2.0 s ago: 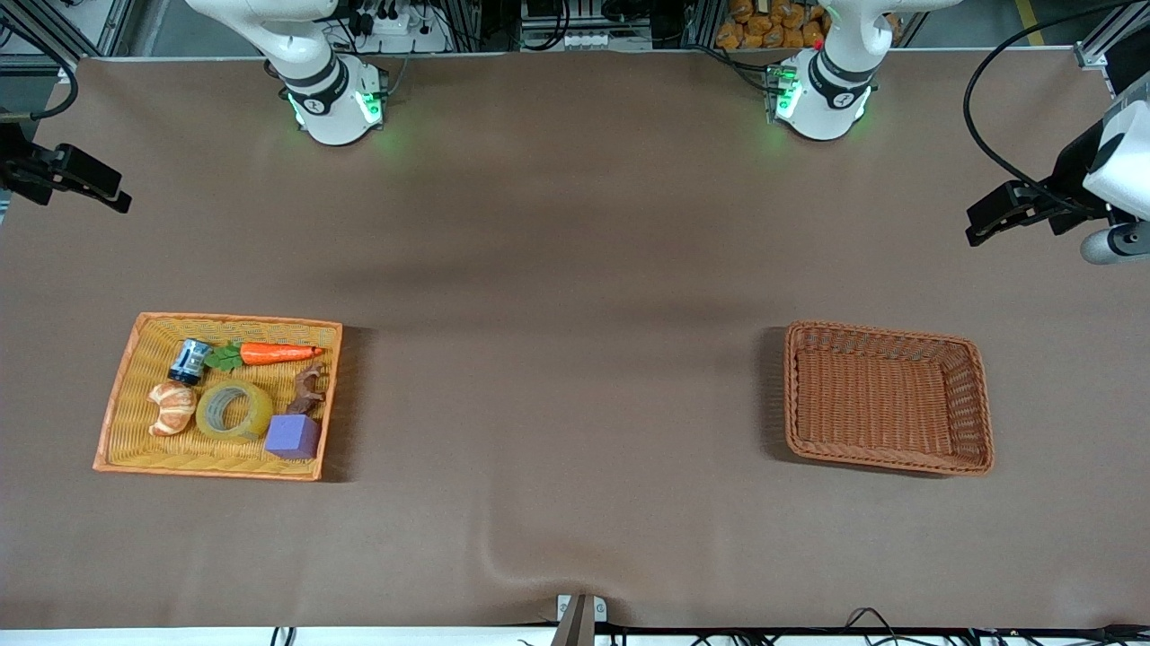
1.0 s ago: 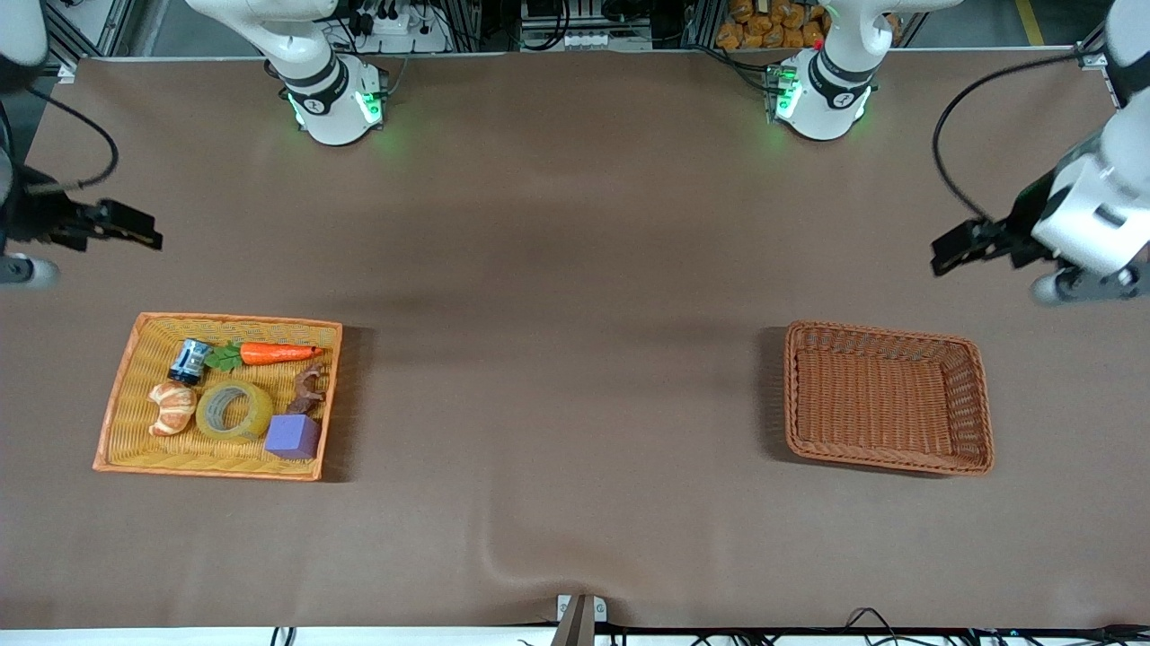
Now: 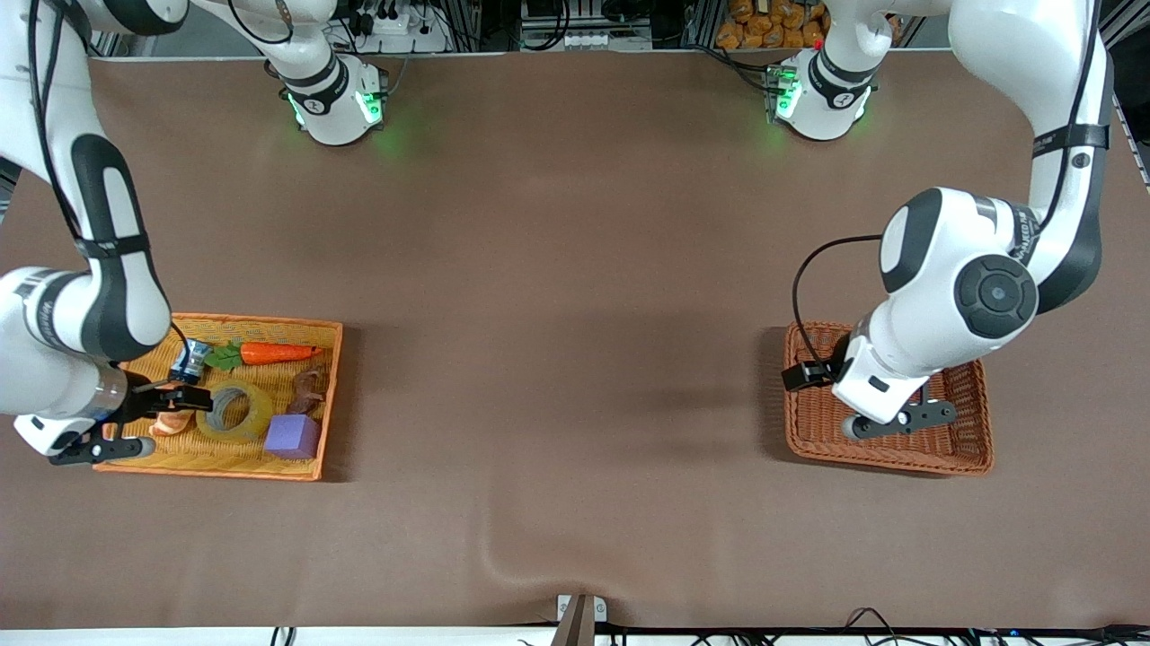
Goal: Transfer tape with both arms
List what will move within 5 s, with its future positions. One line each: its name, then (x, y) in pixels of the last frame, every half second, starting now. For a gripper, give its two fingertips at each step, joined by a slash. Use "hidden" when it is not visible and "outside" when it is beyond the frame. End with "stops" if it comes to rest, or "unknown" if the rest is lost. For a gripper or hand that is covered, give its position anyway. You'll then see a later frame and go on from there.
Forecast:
yellow tape roll: (234, 413) (234, 413) (234, 413) (226, 416) (251, 410) (323, 390) (394, 370) (456, 360) (513, 356) (571, 352) (571, 353)
robot's left gripper: (794, 386)/(851, 375) (801, 391)/(857, 379) (799, 390)/(856, 378) (804, 367)/(865, 357) (801, 360)/(864, 351) (788, 355)/(850, 348) (787, 356)/(848, 348) (782, 352)/(844, 345) (784, 351)/(846, 343) (781, 349)/(843, 342) (708, 339)/(768, 340)
robot's right gripper: (155, 413)/(207, 406) (174, 417)/(224, 410) (195, 411)/(219, 408) (191, 422)/(203, 419) (199, 414)/(212, 410) (271, 405)/(283, 401) (346, 379)/(359, 376) (454, 369)/(466, 367) (518, 357)/(529, 356) (538, 352)/(551, 350) (507, 367)/(553, 361)

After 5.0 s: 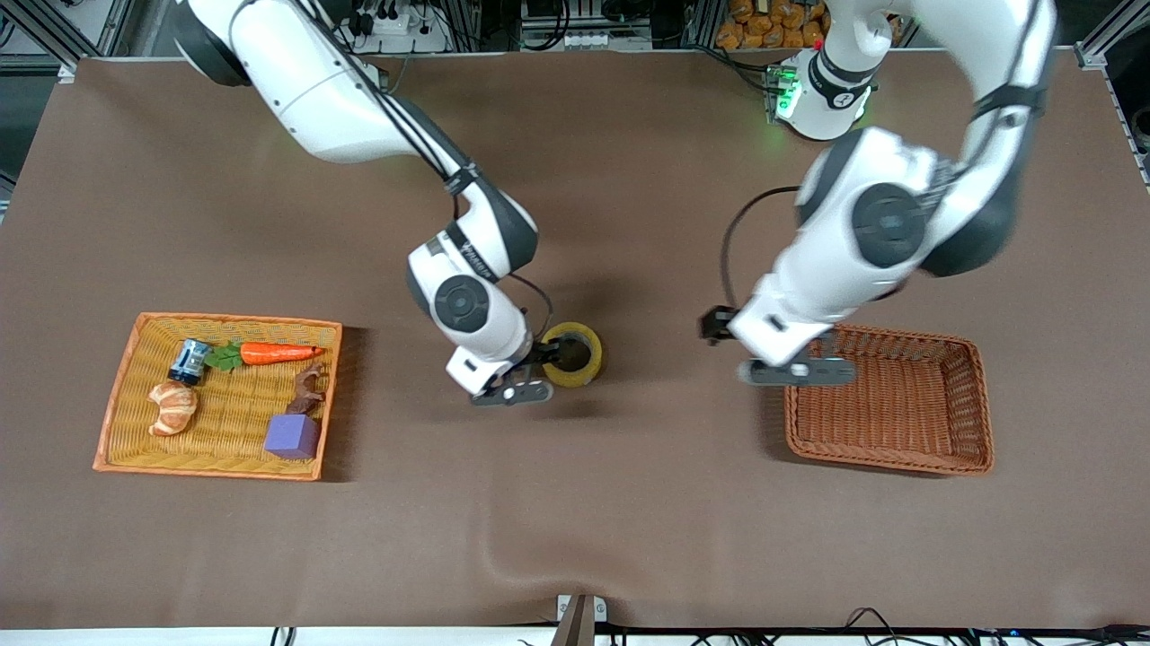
yellow tape roll: (571, 353) (571, 353) (571, 353) (612, 365) (654, 378) (719, 390) (851, 401) (863, 398) stops
robot's left gripper: (717, 339)/(777, 340) (596, 340)/(648, 335) (576, 343)/(624, 340) (583, 345)/(614, 345) (599, 363)/(610, 362) (752, 388)/(765, 386) (895, 403)/(907, 403) (880, 399)/(899, 397) (906, 407)/(965, 402) (957, 337)/(1031, 331) (975, 279)/(1053, 272)
robot's right gripper: (511, 365)/(555, 360) (409, 390)/(463, 384) (225, 378)/(285, 367) (126, 303)/(195, 297) (64, 269)/(134, 267) (61, 250)/(129, 253) stops

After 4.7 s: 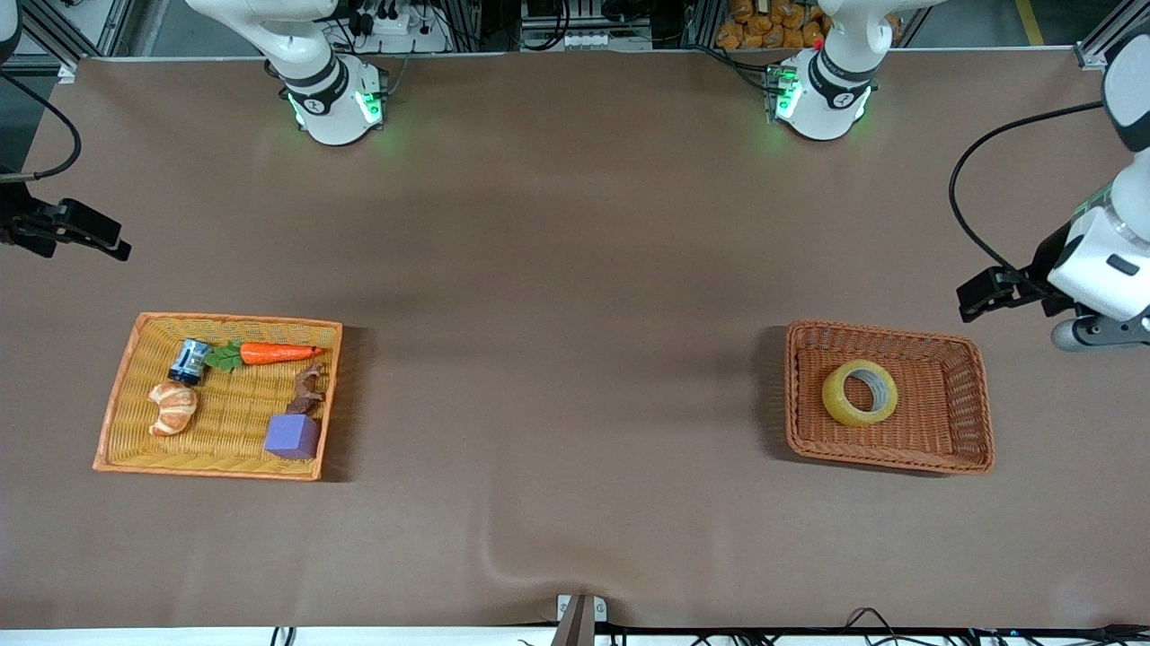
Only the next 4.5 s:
robot's left gripper: (967, 314)/(1043, 308) (983, 249)/(1063, 241) (974, 239)/(1050, 233) (981, 239)/(1058, 232) stops

